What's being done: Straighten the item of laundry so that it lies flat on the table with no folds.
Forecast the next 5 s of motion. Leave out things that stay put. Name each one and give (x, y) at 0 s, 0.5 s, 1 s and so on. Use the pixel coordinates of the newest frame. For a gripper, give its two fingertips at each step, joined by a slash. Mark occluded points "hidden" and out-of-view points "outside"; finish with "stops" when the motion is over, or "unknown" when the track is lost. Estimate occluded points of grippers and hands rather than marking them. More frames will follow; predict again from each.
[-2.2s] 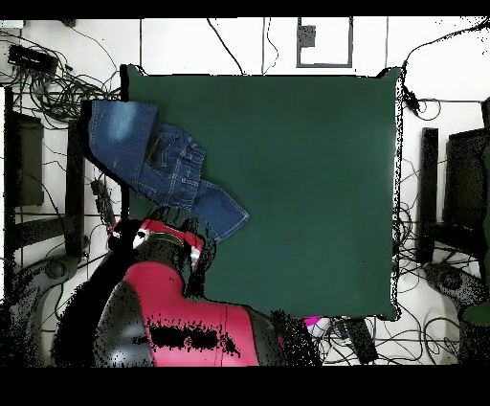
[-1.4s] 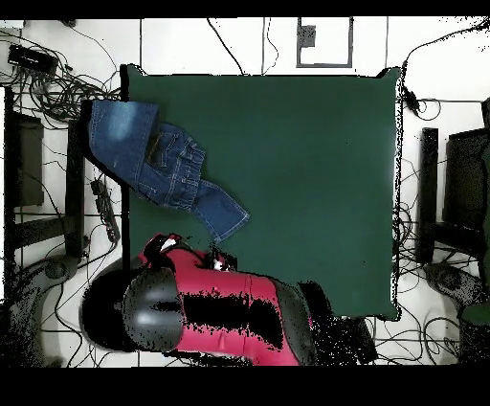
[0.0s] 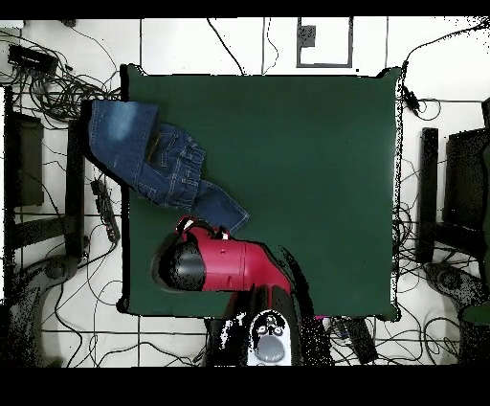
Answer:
gripper: (205, 219)/(220, 225) (209, 218)/(223, 223) (210, 225)/(224, 229) (211, 222)/(225, 226) (212, 221)/(225, 224) (215, 219)/(215, 219) (217, 218)/(217, 218) (249, 209)/(251, 209) (246, 206)/(259, 211) (248, 212)/(261, 217) (248, 211)/(261, 216)

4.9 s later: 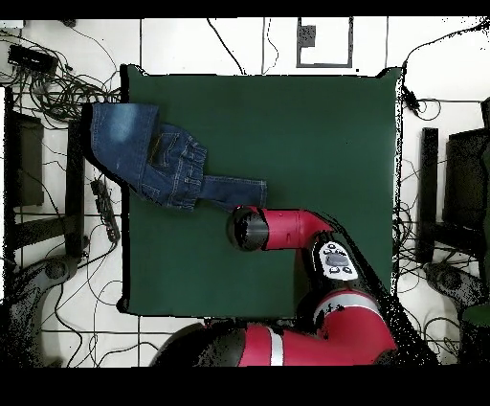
blue denim jeans: (165, 159) (165, 159) (165, 159) (168, 162) (191, 173) (225, 183) (259, 187) (280, 184) (295, 181) (316, 175) (318, 174)
gripper: (248, 211)/(261, 216) (251, 211)/(252, 211) (252, 211)/(252, 211) (260, 211)/(261, 211) (300, 209)/(301, 209) (339, 210)/(340, 210) (375, 193)/(376, 194) (392, 175)/(392, 175) (406, 165)/(407, 165) (420, 150)/(427, 150) (416, 147)/(432, 148)

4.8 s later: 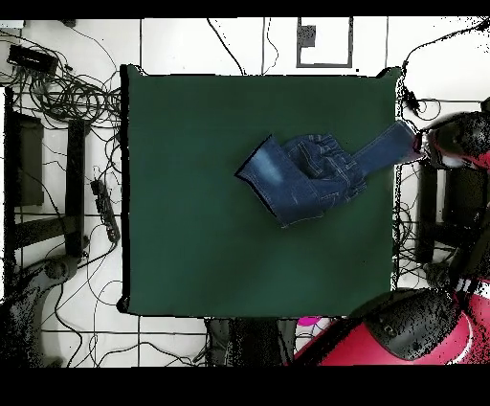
gripper: (419, 147)/(434, 148) (413, 147)/(429, 147) (394, 147)/(411, 146) (365, 150)/(382, 147) (344, 163)/(360, 161) (330, 178)/(345, 176) (317, 187)/(333, 187) (312, 191)/(327, 192) (307, 194)/(322, 195) (303, 194)/(318, 196) (297, 195)/(312, 198)

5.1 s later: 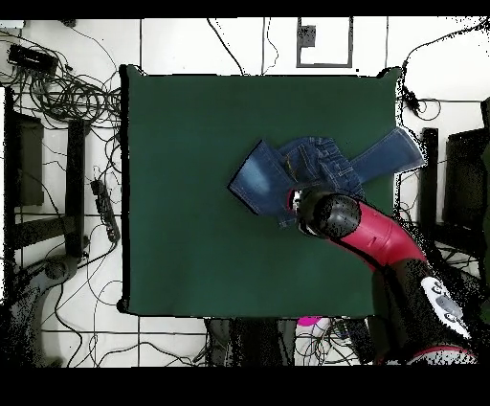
gripper: (294, 196)/(309, 198) (267, 197)/(282, 200) (257, 202)/(262, 203) (264, 199)/(264, 199) (255, 201)/(269, 204) (259, 199)/(274, 202) (270, 195)/(285, 198) (279, 190)/(293, 194) (281, 184)/(294, 189) (278, 182)/(290, 189) (260, 186)/(273, 193)

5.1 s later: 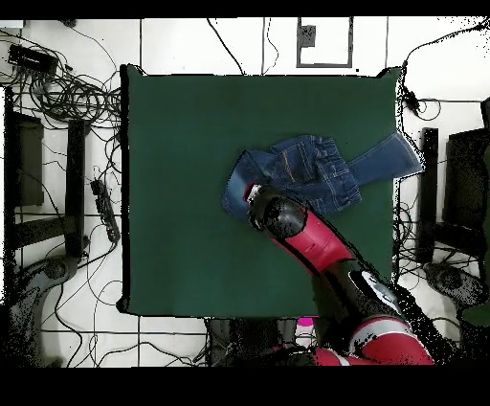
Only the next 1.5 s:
gripper: (254, 188)/(266, 194) (242, 196)/(242, 196) (242, 195)/(242, 195) (232, 198)/(232, 198)

